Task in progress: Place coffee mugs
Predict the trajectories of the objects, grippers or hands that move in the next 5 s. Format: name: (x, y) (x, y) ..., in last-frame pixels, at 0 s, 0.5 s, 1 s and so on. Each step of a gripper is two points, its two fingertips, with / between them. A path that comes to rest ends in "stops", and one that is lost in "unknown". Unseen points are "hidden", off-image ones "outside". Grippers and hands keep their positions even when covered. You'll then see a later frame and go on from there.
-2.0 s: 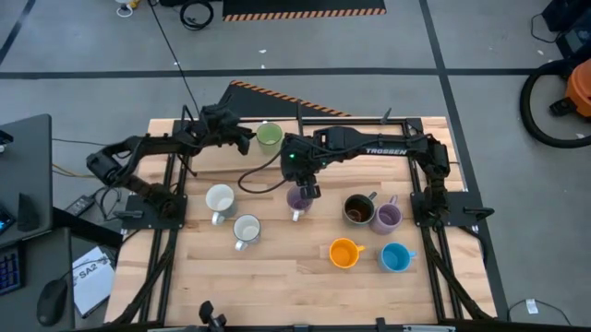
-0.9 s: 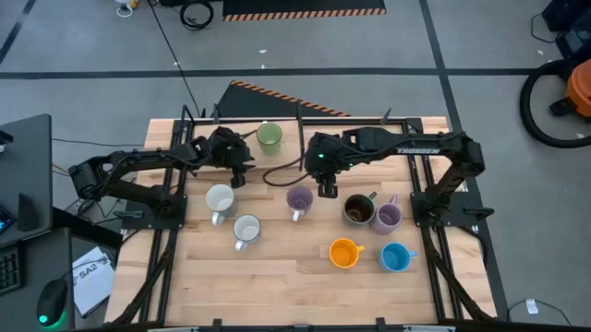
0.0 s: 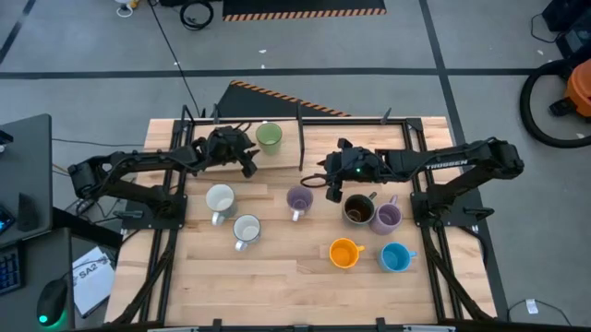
green mug: (270, 138) (271, 138) (273, 136) (275, 135) (275, 134) (276, 132) (276, 132) (277, 131) stops
robot's left gripper: (257, 145)/(260, 150) (259, 146)/(264, 154) (263, 145)/(268, 152) (263, 140)/(269, 147) (268, 149)/(273, 157) (264, 139)/(270, 146) (264, 138)/(269, 145) (270, 144)/(276, 151) (270, 142)/(275, 148) (267, 136)/(273, 142) (268, 138)/(274, 144)

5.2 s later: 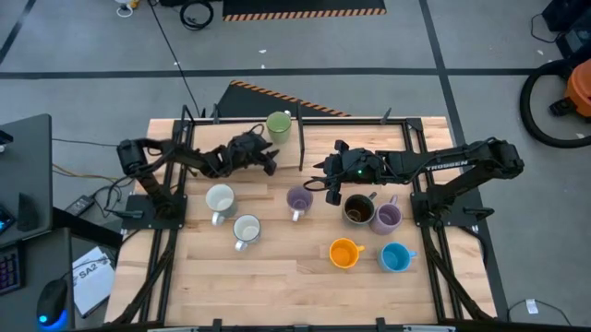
robot's left gripper: (273, 145)/(279, 150) (278, 142)/(283, 147) (275, 138)/(280, 143) (280, 145)/(284, 150) (270, 143)/(273, 150) (255, 123)/(259, 129) (257, 130)/(261, 137) (261, 168)/(262, 175) (246, 186)/(247, 192) (233, 203)/(235, 209) (260, 181)/(261, 189)
robot's right gripper: (312, 177)/(314, 167) (311, 180)/(313, 170) (311, 180)/(313, 169) (311, 180)/(313, 169) (311, 180)/(313, 170) (311, 180)/(313, 170) (312, 184)/(314, 174) (314, 188)/(316, 178) (310, 185)/(311, 175) (309, 183)/(309, 172) (308, 194)/(309, 184)

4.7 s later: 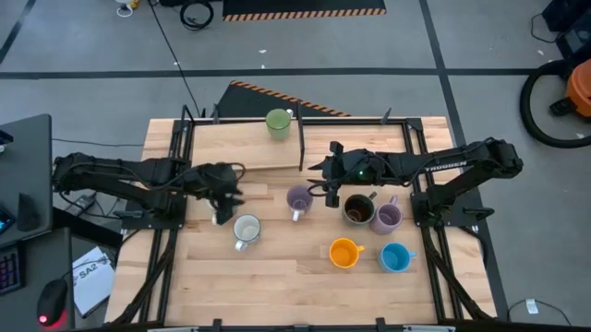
robot's left gripper: (245, 192)/(247, 200) (267, 180)/(268, 188) (273, 180)/(274, 188) (276, 182)/(277, 190) (282, 195)/(283, 202) (282, 191)/(284, 198) (286, 187)/(287, 194) (285, 192)/(286, 199) (285, 207)/(287, 215) (293, 209)/(295, 217) (307, 199)/(310, 210)
robot's right gripper: (307, 180)/(309, 170) (314, 201)/(314, 191) (314, 210)/(314, 200) (319, 198)/(318, 189) (314, 193)/(313, 183) (315, 196)/(315, 186) (311, 203)/(312, 194) (319, 198)/(320, 188) (324, 184)/(326, 175) (327, 197)/(328, 187) (342, 198)/(345, 187)

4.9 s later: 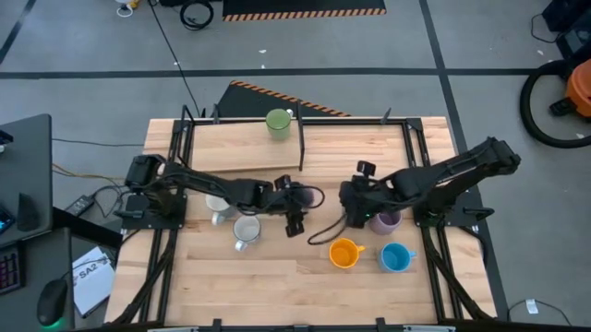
purple mug with white handle: (301, 201) (300, 201) (299, 202) (294, 204) (291, 207) stops
robot's left gripper: (305, 201)/(308, 212) (307, 201)/(309, 210) (303, 210)/(303, 211) (287, 213)/(287, 214) (285, 219)/(284, 219) (285, 221)/(283, 223) (287, 215)/(282, 222) (301, 210)/(304, 218) (302, 209)/(305, 216) stops
robot's right gripper: (342, 197)/(344, 186) (339, 201)/(342, 191) (339, 205)/(341, 194) (337, 206)/(340, 195) (335, 207)/(338, 197) (335, 207)/(337, 197) (335, 208)/(337, 197) (334, 209)/(336, 199) (337, 212)/(338, 201) (348, 199)/(351, 188) (348, 200)/(351, 189)

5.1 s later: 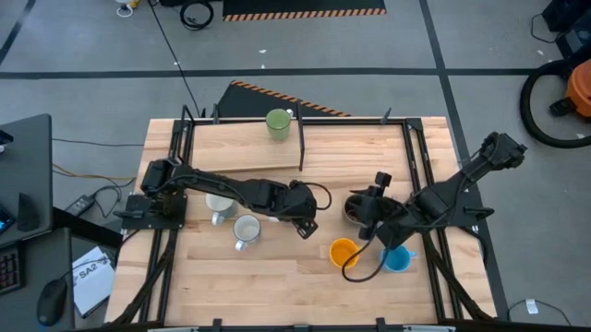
robot's left gripper: (302, 207)/(307, 213) (301, 206)/(306, 210) (300, 210)/(305, 215) (300, 219)/(301, 220) (293, 219)/(293, 220) (288, 224)/(287, 225) (287, 232)/(286, 232) (287, 232)/(286, 233) (290, 229)/(283, 235) (294, 231)/(290, 240) (296, 230)/(295, 240)
robot's right gripper: (348, 202)/(351, 191) (351, 202)/(354, 191) (352, 205)/(354, 194) (351, 206)/(354, 195) (351, 208)/(354, 197) (352, 210)/(354, 198) (350, 212)/(352, 200) stops

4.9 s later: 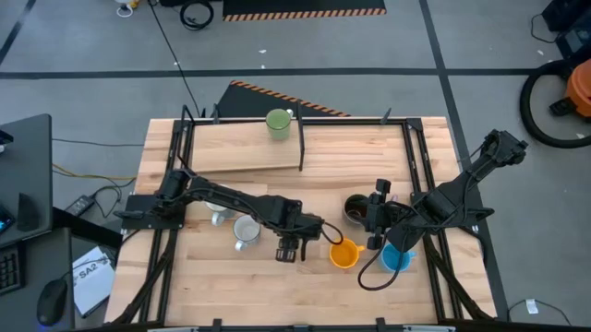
robot's left gripper: (296, 231)/(295, 240) (298, 231)/(297, 238) (288, 228)/(288, 228) (279, 218)/(279, 218) (273, 207)/(273, 207) (256, 170)/(256, 171) (244, 130)/(244, 131) (253, 127)/(253, 127) (258, 128)/(258, 128) stops
robot's right gripper: (350, 214)/(352, 203) (349, 214)/(351, 203) (349, 212)/(351, 201) (351, 195)/(354, 184) (352, 187)/(355, 177) (346, 174)/(349, 164) (337, 164)/(340, 154) (333, 164)/(336, 154) stops

